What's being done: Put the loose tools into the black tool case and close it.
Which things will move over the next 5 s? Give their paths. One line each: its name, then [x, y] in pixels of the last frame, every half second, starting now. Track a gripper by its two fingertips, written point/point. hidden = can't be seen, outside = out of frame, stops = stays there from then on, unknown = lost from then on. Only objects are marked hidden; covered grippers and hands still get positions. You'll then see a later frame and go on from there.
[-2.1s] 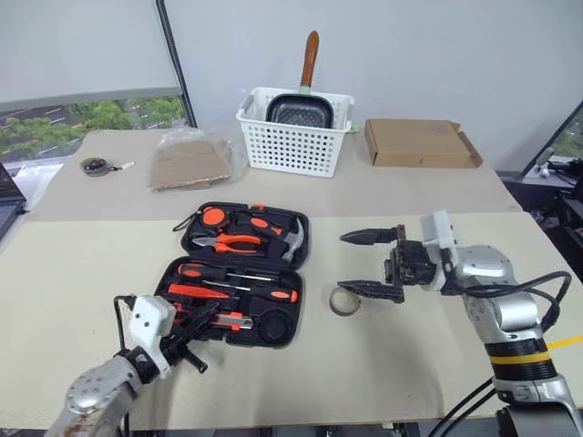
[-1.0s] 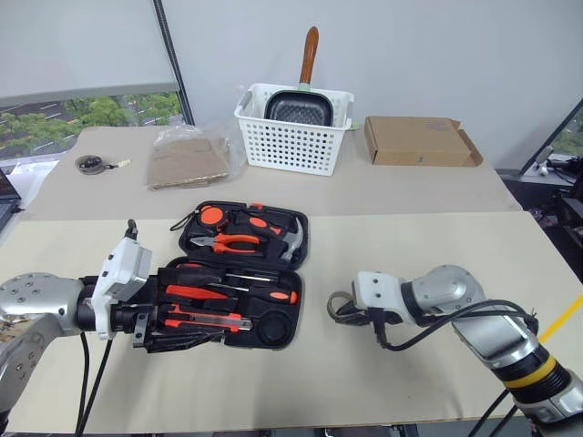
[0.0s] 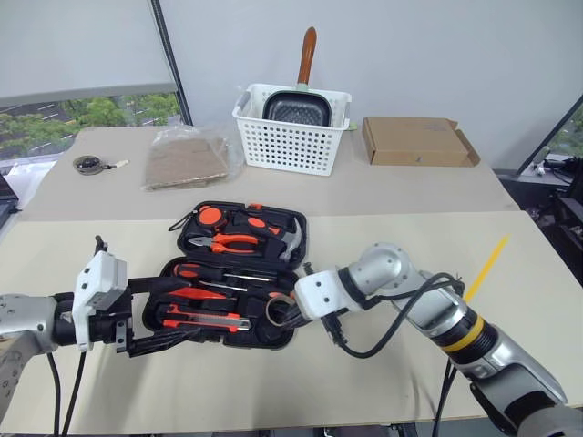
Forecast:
roll of tape: [281, 310] [271, 327] [273, 329] [274, 331] [278, 329] [288, 323] [299, 319] [303, 317] [306, 312] [316, 292] [314, 293]
black tool case: [232, 275] [232, 275] [231, 277] [229, 279] [229, 279] [234, 278] [244, 276] [247, 275] [251, 270] [262, 244] [268, 235]
left gripper: [191, 283]/[201, 330] [182, 290]/[194, 335] [164, 273]/[178, 312] [145, 256]/[163, 290] [142, 249]/[161, 280] [126, 246]/[153, 257] [163, 238]/[174, 241] [186, 234]/[190, 238] [186, 227]/[191, 231] [193, 208]/[199, 213] [202, 193]/[208, 198]
right gripper: [283, 319]/[281, 328] [277, 331]/[273, 341] [284, 297]/[281, 305] [291, 263]/[288, 269] [296, 245]/[295, 249] [302, 240]/[302, 245] [307, 237]/[307, 241] [309, 236]/[309, 239] [311, 232]/[311, 235] [322, 210]/[321, 215] [335, 215]/[333, 219]

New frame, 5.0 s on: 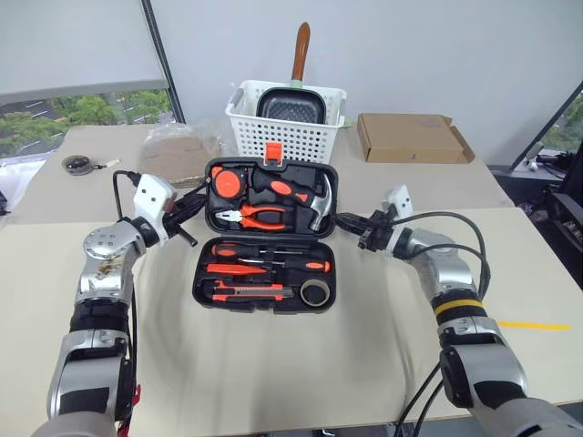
black tool case: [268, 235] [265, 224] [264, 232] [263, 247] [267, 265] [270, 270] [266, 255] [264, 238] [266, 235] stops
left gripper: [202, 193]/[208, 198] [199, 185]/[204, 190] [196, 200]/[201, 204] [192, 218]/[197, 222] [140, 237]/[165, 256] [146, 195]/[181, 222] [211, 163]/[241, 195] [250, 193]/[271, 226] [260, 198]/[280, 230] [262, 198]/[284, 229] [262, 198]/[285, 229]
right gripper: [335, 215]/[333, 219] [331, 206]/[329, 210] [332, 216]/[329, 220] [337, 228]/[333, 232] [362, 269]/[359, 286] [336, 303]/[333, 327] [312, 279]/[303, 298] [326, 233]/[312, 245] [317, 242]/[302, 254] [310, 250]/[294, 263] [309, 252]/[294, 263]

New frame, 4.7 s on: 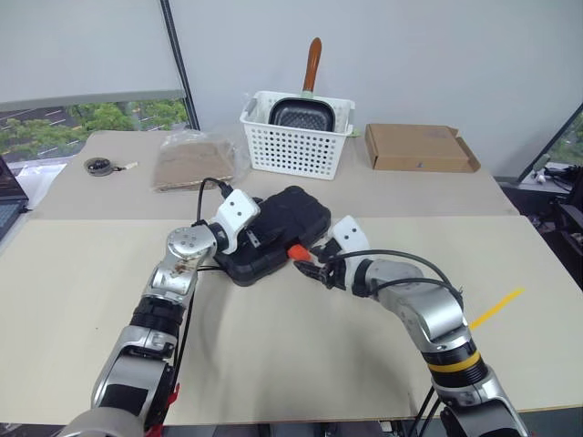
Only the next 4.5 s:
left gripper: [262, 198]/[285, 229] [262, 198]/[285, 229] [261, 198]/[282, 229] [261, 199]/[283, 229] [265, 199]/[287, 229] [264, 199]/[287, 228] [261, 199]/[283, 228] [256, 200]/[280, 228] [238, 218]/[265, 241] [174, 292]/[206, 310]
right gripper: [309, 249]/[293, 262] [309, 254]/[295, 264] [302, 250]/[290, 259] [304, 255]/[291, 267] [308, 259]/[297, 270] [300, 256]/[296, 260] [296, 254]/[292, 259] [304, 248]/[300, 253] [330, 246]/[322, 255] [393, 262]/[372, 290]

